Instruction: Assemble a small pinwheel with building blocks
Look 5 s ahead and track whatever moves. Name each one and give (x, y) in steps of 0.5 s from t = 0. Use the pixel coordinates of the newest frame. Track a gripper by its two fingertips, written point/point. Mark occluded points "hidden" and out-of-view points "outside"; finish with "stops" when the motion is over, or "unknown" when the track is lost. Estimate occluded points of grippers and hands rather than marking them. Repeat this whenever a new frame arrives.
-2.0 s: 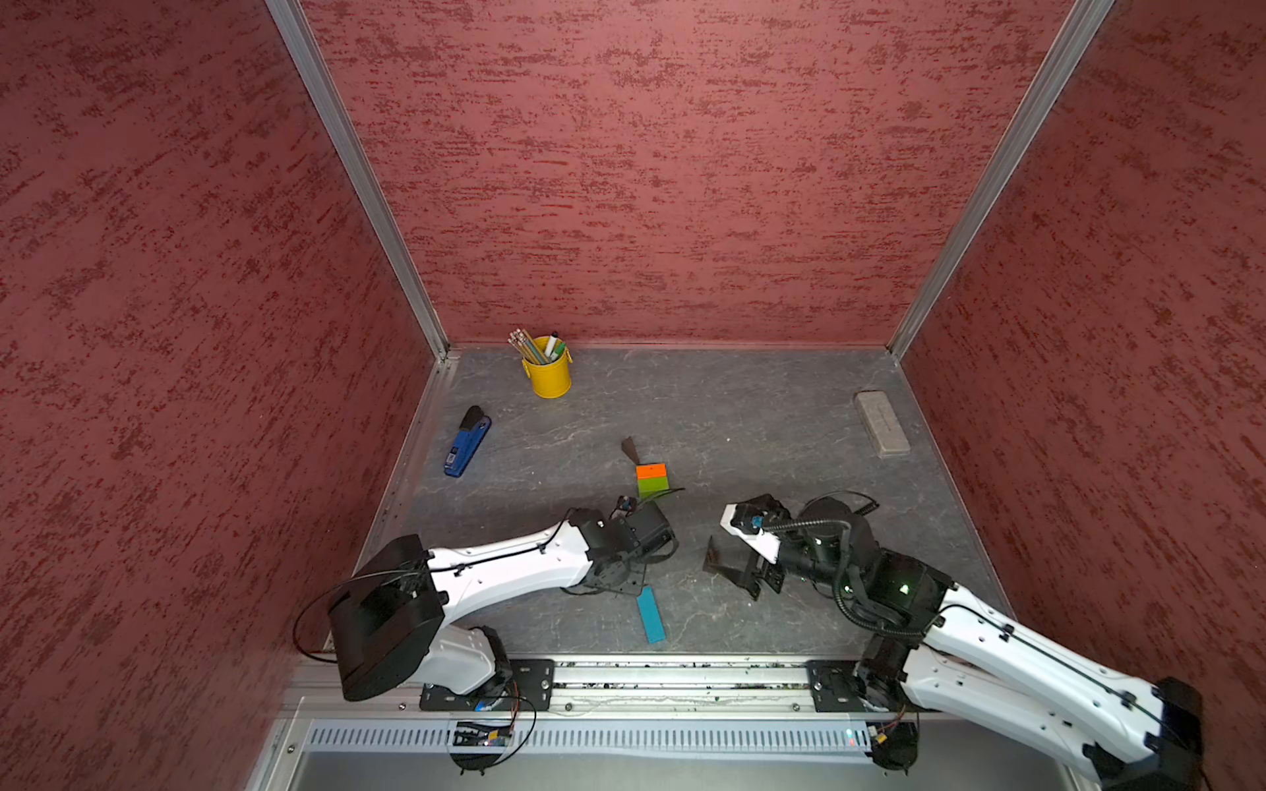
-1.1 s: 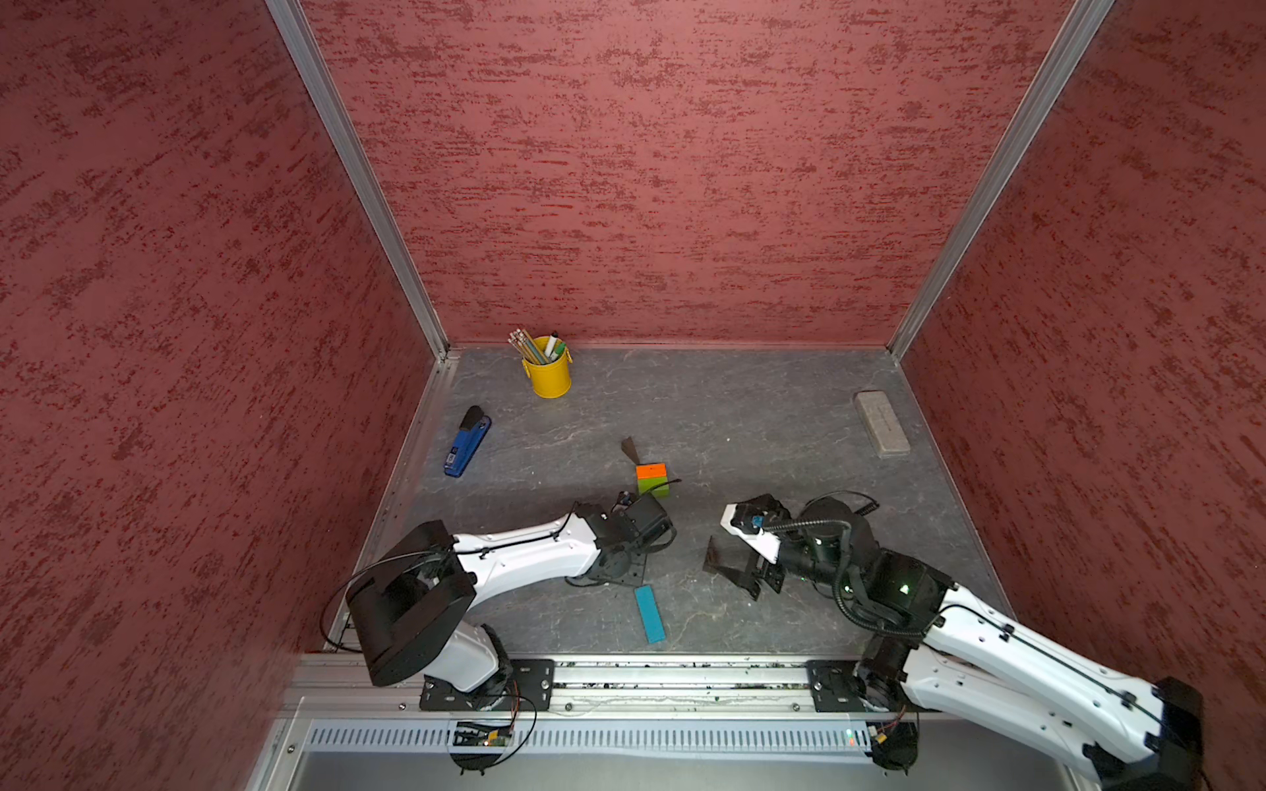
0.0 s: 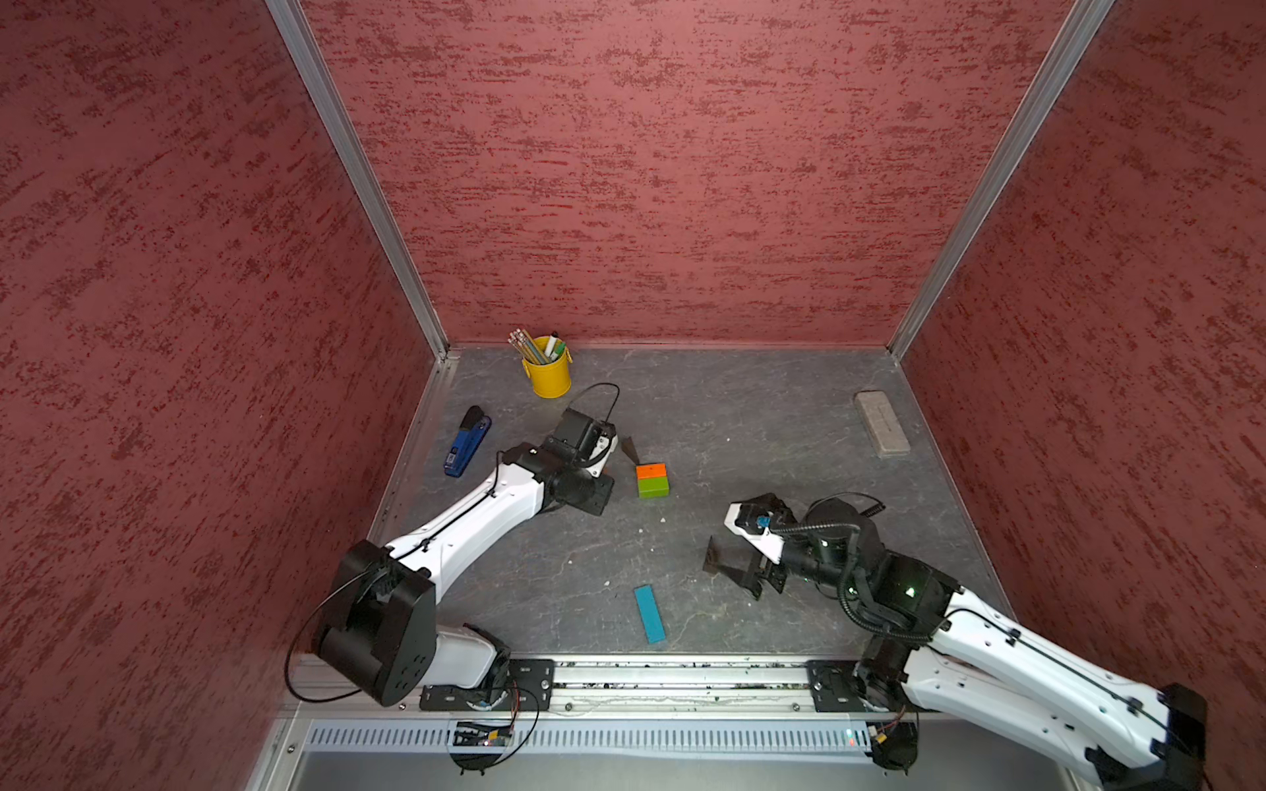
robot's left gripper: (595, 493)/(606, 497) (599, 505)/(606, 514) (603, 506)/(607, 516) (606, 501)/(609, 511) (609, 500)/(612, 510) (613, 496)/(616, 506) (612, 497)/(616, 507) (609, 493)/(615, 513) (607, 488)/(613, 508) (604, 484)/(610, 505) (589, 463)/(603, 489)
robot's right gripper: (711, 564)/(731, 508) (712, 564)/(733, 508) (713, 564)/(734, 507) (713, 565)/(734, 508) (713, 565)/(733, 508) (713, 565)/(733, 508) (713, 565)/(734, 508) (713, 565)/(734, 508) (713, 565)/(733, 508) (712, 566)/(733, 509) (721, 534)/(753, 485)

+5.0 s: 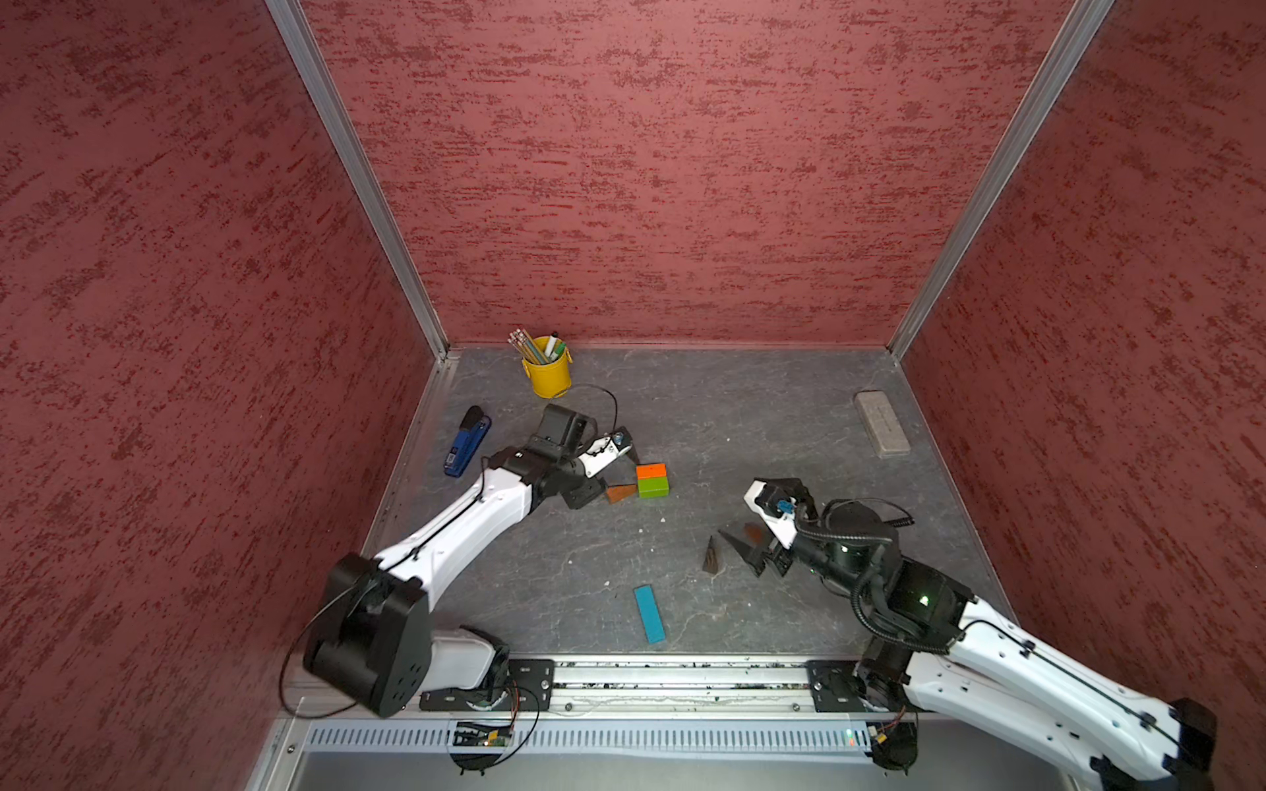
robot's left gripper: (586, 460)/(602, 486) (588, 448)/(626, 486) (604, 472)/(634, 513) (599, 468)/(631, 508) (601, 466)/(632, 507) (601, 465)/(633, 506) (602, 465)/(633, 506) (602, 466)/(634, 506) (602, 466)/(634, 506) (598, 463)/(631, 503) (548, 466)/(593, 473)
robot's right gripper: (720, 532)/(753, 483) (757, 505)/(780, 462) (775, 553)/(785, 513) (765, 553)/(774, 518) (765, 554)/(774, 524) (763, 553)/(770, 529) (765, 554)/(770, 533) (766, 555)/(769, 538) (762, 549)/(765, 536) (759, 533)/(761, 521) (728, 473)/(726, 461)

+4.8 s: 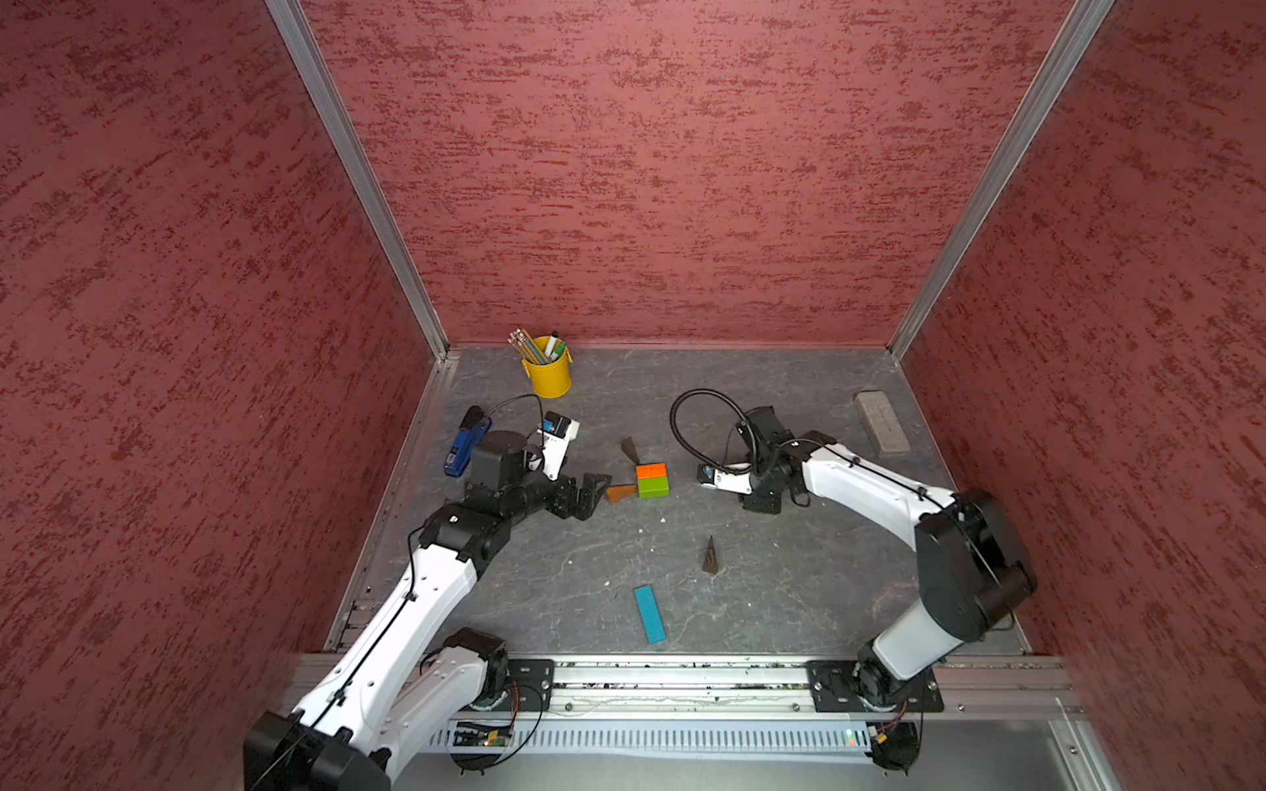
robot's left gripper: (567, 459)/(609, 479) (538, 471)/(582, 470) (535, 480)/(577, 474) (534, 480)/(576, 473) (535, 480)/(577, 473) (536, 480)/(578, 473) (539, 480)/(580, 474) (548, 454)/(587, 450) (541, 441)/(579, 437) stops
robot's right gripper: (745, 499)/(746, 487) (709, 444)/(707, 433) (697, 442)/(694, 432) (690, 451)/(686, 440) (689, 452)/(684, 441) (688, 453)/(681, 435) (700, 461)/(693, 434) (684, 442)/(700, 430) (680, 456)/(694, 450) stops

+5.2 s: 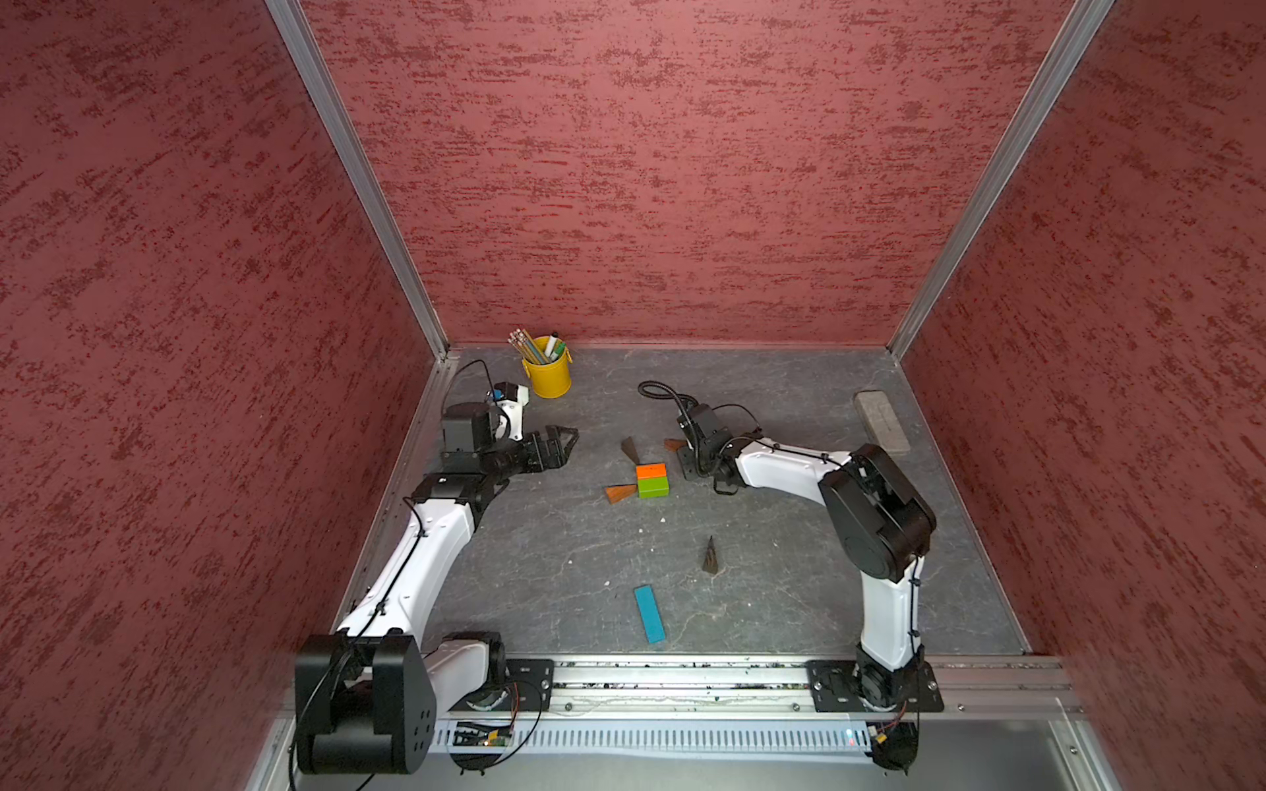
robot's left gripper: (537, 437)/(576, 433) (537, 437)/(576, 433) (536, 437)/(575, 433) (536, 437)/(575, 433) (536, 437)/(575, 433) (536, 437)/(575, 433) (536, 437)/(575, 433) (536, 437)/(575, 433) (537, 437)/(575, 433) (560, 410)/(598, 412) (553, 415)/(576, 406)
robot's right gripper: (689, 454)/(703, 449) (688, 444)/(702, 439) (689, 451)/(703, 445) (685, 436)/(699, 431) (682, 435)/(696, 430) (691, 450)/(704, 445) (685, 432)/(699, 427) (684, 441)/(698, 436) (692, 453)/(706, 448) (678, 423)/(700, 412) (695, 427)/(707, 407)

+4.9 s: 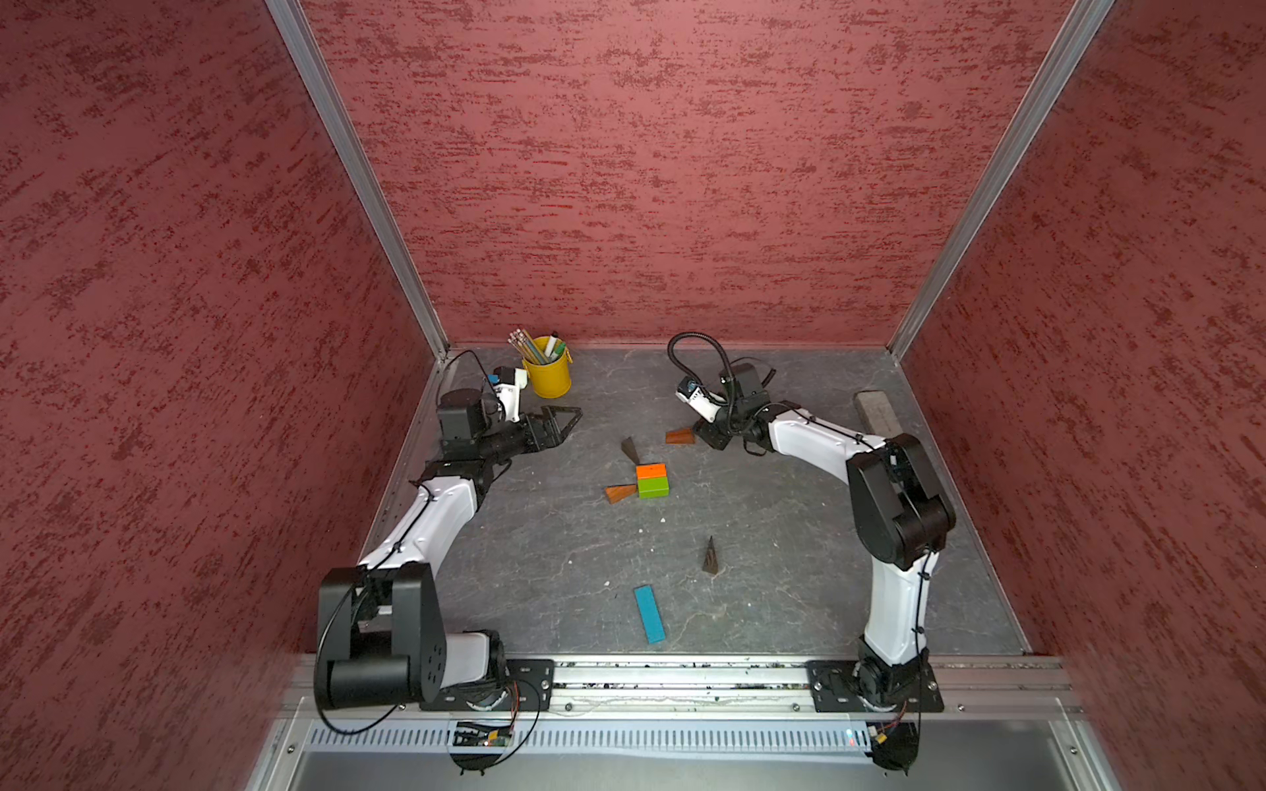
orange wedge block: (678, 435) (678, 435) (678, 435) (678, 433) (683, 435) (677, 403) (671, 413) stops
robot's left gripper: (552, 417)/(580, 411) (558, 410)/(578, 402) (563, 408)/(585, 404) (561, 410)/(584, 405) (562, 394)/(582, 386) (607, 406)/(613, 408) (642, 402)/(643, 403) (654, 415)/(656, 416) (662, 421)/(662, 422) (668, 429)/(669, 430) (652, 422)/(664, 441)
robot's right gripper: (695, 428)/(708, 409) (690, 442)/(699, 419) (689, 443)/(697, 420) (687, 440)/(692, 422) (686, 444)/(689, 433) (692, 412)/(696, 397) (680, 423)/(684, 407) (673, 425)/(676, 409) stops

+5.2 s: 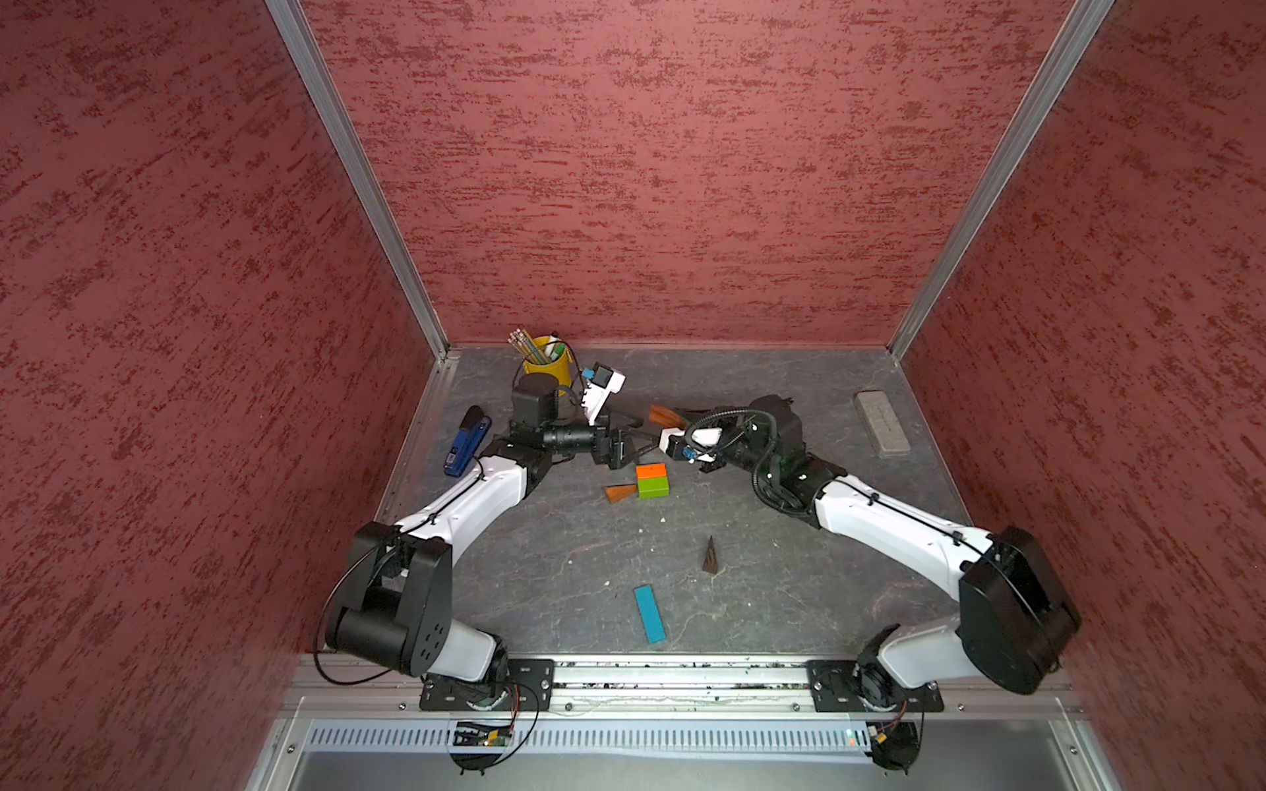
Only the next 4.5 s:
robot's left gripper: (642, 420)/(658, 440) (644, 412)/(651, 422) (660, 417)/(660, 418) (653, 414)/(655, 416) (643, 424)/(647, 427) (645, 407)/(649, 410) (652, 409)/(655, 412) (652, 407)/(656, 410) (659, 409)/(662, 412) (658, 400)/(677, 421)
robot's right gripper: (671, 426)/(674, 410) (666, 432)/(669, 415) (669, 431)/(672, 415) (667, 442)/(676, 407) (674, 358)/(688, 350) (665, 398)/(675, 400) (660, 387)/(676, 394) stops

